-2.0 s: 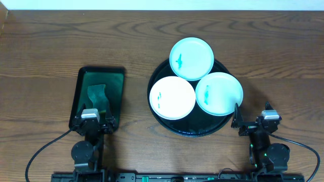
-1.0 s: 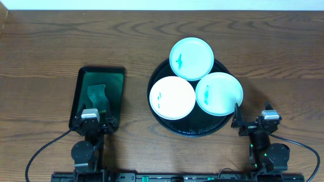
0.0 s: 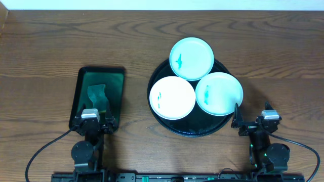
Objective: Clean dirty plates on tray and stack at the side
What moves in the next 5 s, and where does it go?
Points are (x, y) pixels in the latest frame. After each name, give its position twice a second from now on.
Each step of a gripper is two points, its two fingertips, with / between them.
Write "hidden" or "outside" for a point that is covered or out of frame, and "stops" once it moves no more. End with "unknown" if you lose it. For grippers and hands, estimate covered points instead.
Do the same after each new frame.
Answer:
green and yellow sponge: (99, 99) (99, 99) (99, 99) (99, 99) (99, 99) (97, 96) (96, 93) (89, 82) (91, 88) (89, 81) (100, 81)
robot's left gripper: (86, 104)/(108, 103) (106, 96)/(126, 105) (87, 88)/(107, 87) (84, 87)/(106, 76) (86, 99)/(106, 87) (94, 101)/(105, 95) (99, 100)/(100, 99) (86, 81)/(87, 80) (93, 100)/(94, 99) (86, 86)/(88, 85) (96, 91)/(97, 90)
robot's right gripper: (236, 104)/(264, 103) (236, 104)/(264, 103) (236, 104)/(264, 103) (236, 104)/(264, 103) (236, 104)/(264, 103) (236, 104)/(264, 103) (236, 104)/(264, 103) (236, 104)/(264, 103) (236, 104)/(264, 103) (240, 101)/(269, 99) (236, 106)/(263, 94)

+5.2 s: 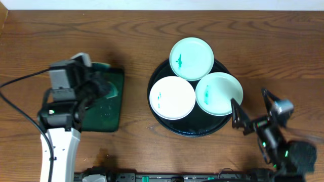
green and yellow sponge: (104, 81) (152, 89) (171, 91) stops
robot's left gripper: (106, 78)/(107, 78) (164, 87)/(166, 87) (172, 91)/(173, 91) (162, 84)/(178, 80) (136, 81)/(153, 75) (135, 84)/(152, 78) (135, 84)/(152, 78) (136, 84)/(152, 78) (142, 85)/(158, 81) (153, 86)/(167, 83) (155, 88)/(169, 85)
robot's right gripper: (232, 98)/(260, 89) (208, 83)/(221, 64) (213, 80)/(229, 80) (219, 74)/(233, 75) (197, 66)/(212, 67) (189, 79)/(199, 78) (188, 87)/(194, 86) (188, 87)/(192, 86) (191, 87)/(194, 86) (191, 87)/(194, 86) (191, 88)/(191, 88)

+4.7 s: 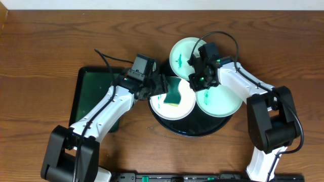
green and yellow sponge: (173, 91) (173, 91) (173, 91) (173, 91) (173, 91) (173, 91) (173, 91) (172, 91) (171, 91) (170, 92) (146, 88)
white plate: (173, 98) (173, 98) (173, 98) (173, 98) (173, 98) (173, 98) (173, 98) (172, 97) (172, 97) (171, 96) (171, 89)
robot's left gripper: (153, 88)/(168, 85) (160, 89)/(175, 87) (166, 92)/(178, 92) (162, 87)/(175, 88) (169, 91)/(182, 94) (166, 89)/(178, 92) (168, 92)/(177, 94) (160, 91)/(162, 91) (158, 84)/(160, 84) (168, 93)/(170, 93) (146, 92)/(148, 92)

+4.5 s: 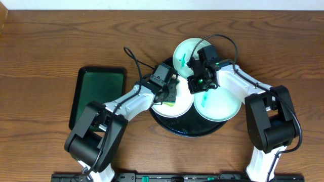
green and yellow sponge: (170, 92) (146, 88) (122, 85) (107, 85) (100, 87) (100, 87) (100, 87) (100, 87) (100, 87) (102, 86) (108, 86)
white plate: (171, 96) (171, 89) (171, 82) (171, 68) (175, 53) (202, 51) (228, 49) (256, 59) (244, 57) stops
mint green plate: (194, 59) (194, 59) (194, 59) (194, 59) (194, 59) (194, 59) (194, 59) (194, 59) (194, 59) (193, 60) (182, 67)
robot's left gripper: (168, 93)/(170, 93) (146, 92)/(148, 92) (123, 78)/(126, 77) (94, 85)/(96, 84) (93, 87)/(95, 86) (94, 88)/(96, 86) (94, 88)/(95, 86) (94, 88)/(95, 86) (94, 87)/(96, 86) (95, 87)/(97, 85) (98, 86)/(100, 85)
robot's right gripper: (190, 89)/(190, 89) (189, 88)/(189, 88) (190, 81)/(190, 81) (190, 51)/(190, 51) (178, 44)/(178, 44) (189, 55)/(189, 55) (253, 50)/(253, 50) (276, 66)/(277, 67) (237, 56)/(246, 60) (211, 56)/(221, 58) (203, 61)/(203, 61)

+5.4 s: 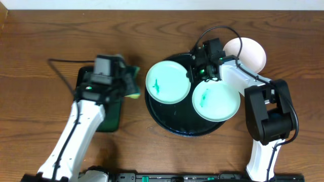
green and yellow sponge: (131, 82) (147, 83) (162, 84) (172, 85) (172, 86) (172, 86) (170, 85) (169, 83) (171, 81) (171, 82) (167, 81)
mint green plate: (168, 82) (172, 83) (175, 84) (178, 84) (178, 85) (177, 85) (177, 85) (176, 84) (176, 84) stops
robot's left gripper: (131, 83)/(133, 82) (167, 86)/(169, 86) (171, 81)/(174, 81) (167, 82)/(178, 81) (167, 85)/(175, 85) (171, 87)/(172, 87) (176, 80)/(178, 80) (161, 84)/(162, 84) (162, 70)/(163, 70) (165, 85)/(167, 85) (154, 76)/(155, 76)
robot's right gripper: (188, 76)/(188, 76) (197, 80)/(197, 80) (200, 75)/(200, 75) (197, 80)/(197, 80) (197, 80)/(197, 80) (196, 80)/(196, 80) stops

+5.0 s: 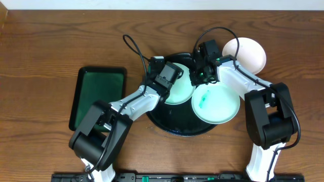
green and yellow sponge: (167, 81) (172, 82) (159, 76) (127, 61) (93, 57) (78, 62) (78, 62) (78, 63) stops
mint green plate: (174, 83) (174, 83) (172, 82) (177, 77) (179, 65) (178, 63) (202, 58) (238, 50) (245, 54) stops
robot's left gripper: (154, 76)/(155, 76) (169, 82)/(170, 82) (152, 75)/(153, 75) (145, 51)/(146, 51) (84, 63)/(85, 62) (76, 64)/(77, 64) (76, 65)/(77, 64) (77, 66)/(78, 65) (79, 67)/(80, 66) stops
robot's right gripper: (194, 79)/(194, 79) (194, 79)/(194, 79) (193, 79)/(193, 79) (191, 77)/(191, 77) (195, 51)/(195, 51) (176, 52)/(176, 52) (220, 44)/(220, 44) (266, 54)/(266, 54) (258, 52)/(266, 56) (251, 72)/(261, 76) (238, 107)/(250, 112)

